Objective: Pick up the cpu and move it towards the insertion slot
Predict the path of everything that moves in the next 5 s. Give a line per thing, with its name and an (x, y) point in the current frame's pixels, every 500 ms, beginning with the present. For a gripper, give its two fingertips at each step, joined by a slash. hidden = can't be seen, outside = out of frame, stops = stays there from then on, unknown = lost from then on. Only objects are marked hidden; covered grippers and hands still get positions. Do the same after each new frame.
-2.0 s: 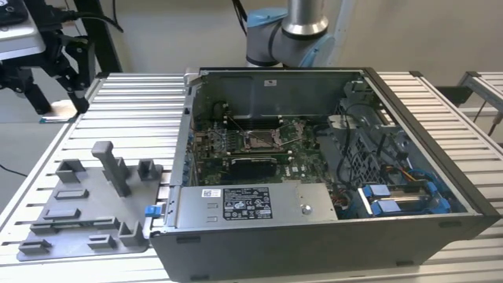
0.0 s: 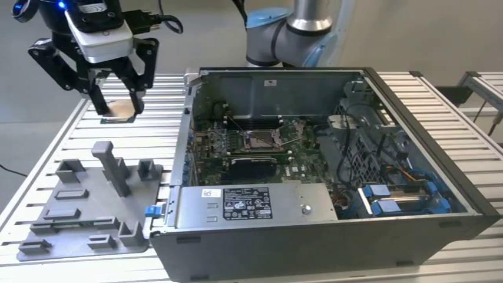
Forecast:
square cpu chip: (119, 111) (133, 111) (147, 111) (157, 111) (161, 111) (164, 111) (169, 111) (176, 111) (185, 110) (194, 110) (202, 110)
gripper: (128, 110)/(128, 110) (141, 111)/(141, 111) (154, 111)/(154, 111) (167, 110)/(167, 110) (170, 111)/(170, 111) (172, 110)/(172, 110) (176, 110)/(176, 110) (183, 110)/(183, 110) (192, 110)/(192, 110) (200, 110)/(200, 110) (209, 110)/(209, 110)

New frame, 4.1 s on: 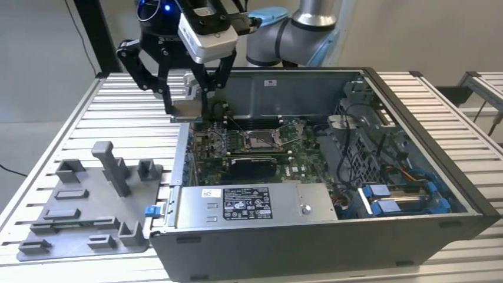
square cpu chip: (187, 110) (195, 110) (204, 110) (212, 110) (221, 110) (230, 110) (238, 110) (246, 110) (255, 109) (261, 109) (266, 108)
gripper: (193, 110)/(193, 110) (202, 110)/(202, 110) (210, 110)/(210, 110) (218, 109)/(218, 109) (226, 109)/(226, 109) (234, 109)/(234, 109) (243, 109)/(243, 109) (251, 109)/(251, 109) (258, 108)/(258, 108) (266, 108)/(266, 108) (270, 108)/(270, 108)

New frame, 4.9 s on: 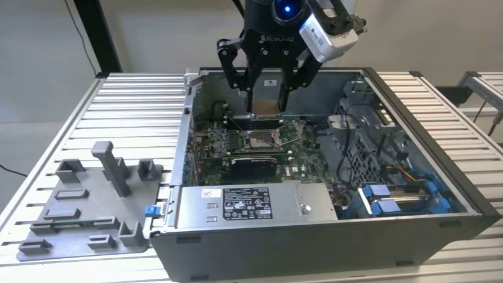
square cpu chip: (266, 108) (266, 108) (265, 107) (265, 104) (265, 101) (264, 97) (263, 94) (262, 90) (261, 87) (261, 84) (260, 81)
gripper: (269, 108)/(269, 108) (270, 108)/(270, 108) (270, 107)/(270, 107) (269, 104)/(269, 104) (268, 101)/(268, 101) (267, 97)/(267, 97) (266, 94)/(266, 94) (266, 91)/(266, 91) (265, 88)/(265, 88) (264, 85)/(264, 85) (264, 83)/(264, 83)

